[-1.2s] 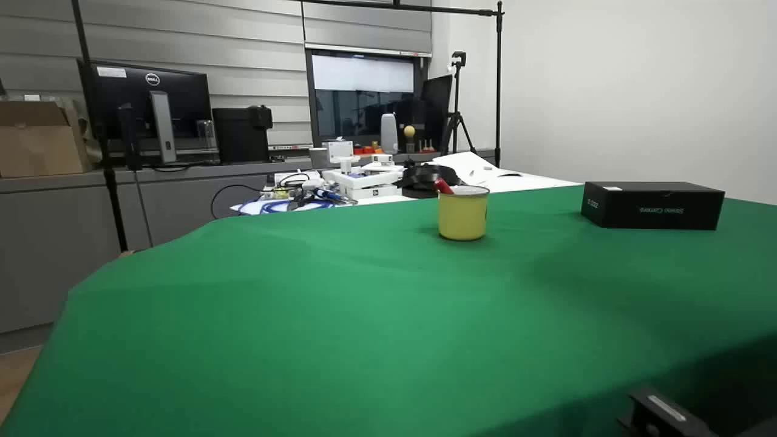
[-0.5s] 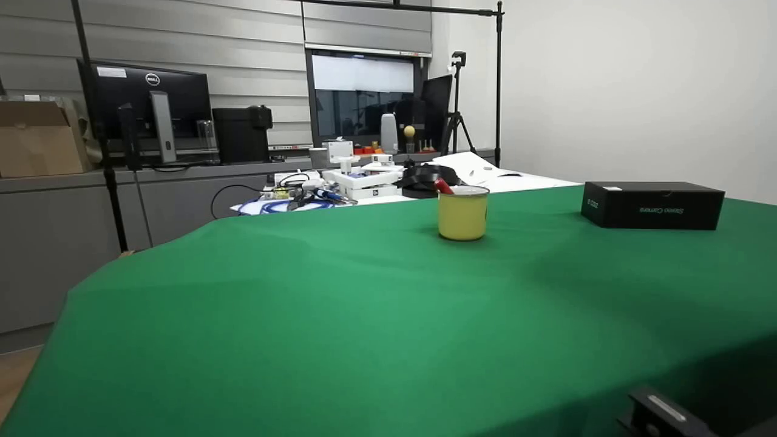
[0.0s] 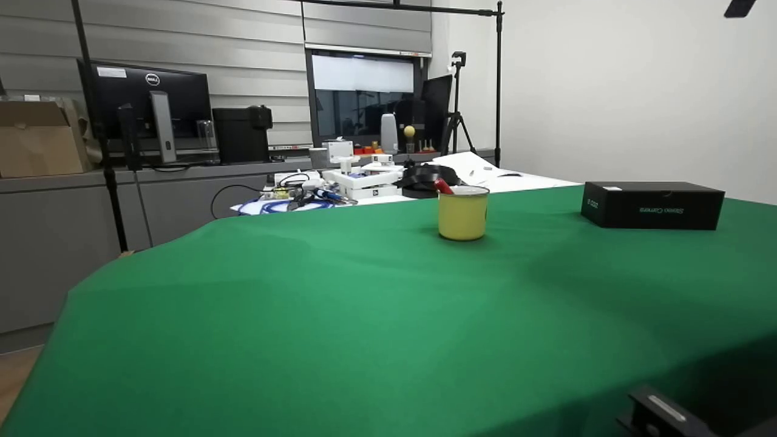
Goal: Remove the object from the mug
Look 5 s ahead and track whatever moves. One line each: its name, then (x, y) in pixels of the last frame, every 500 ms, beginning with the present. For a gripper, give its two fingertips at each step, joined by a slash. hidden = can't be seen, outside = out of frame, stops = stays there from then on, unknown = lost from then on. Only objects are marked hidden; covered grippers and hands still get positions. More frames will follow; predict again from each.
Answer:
gripper: (730, 17)/outside (626, 71)/(577, 58) (552, 108)/(507, 94) (527, 129)/(481, 115) (506, 149)/(463, 135) (487, 164)/(449, 150) (476, 169)/(441, 158) (465, 178)/(433, 168) (461, 185)/(433, 175) (453, 190)/(431, 183) (441, 191)/(434, 188)

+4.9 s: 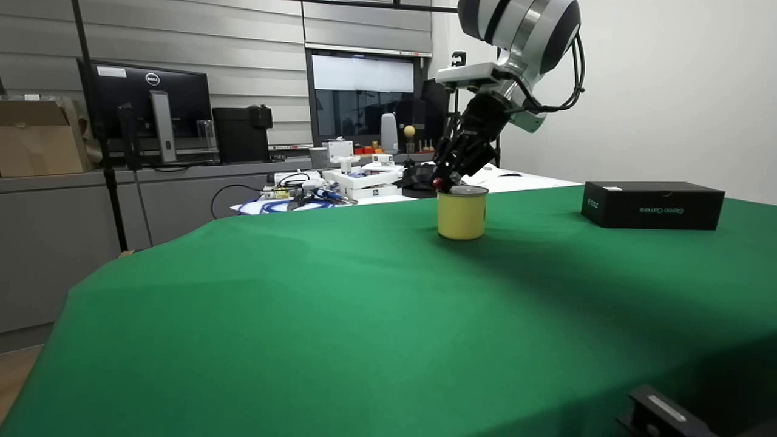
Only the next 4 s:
marker with red cap: (454, 206) (452, 179) (450, 151) (459, 130) (490, 123) (495, 145) (487, 166) (488, 195) (486, 204)
gripper: (444, 192)/(433, 187) (439, 188)/(433, 186) (428, 147)/(421, 145) (453, 117)/(444, 113) (495, 124)/(485, 121) (504, 150)/(495, 149) (494, 167)/(486, 166) (497, 201)/(489, 200) (498, 192)/(476, 190)

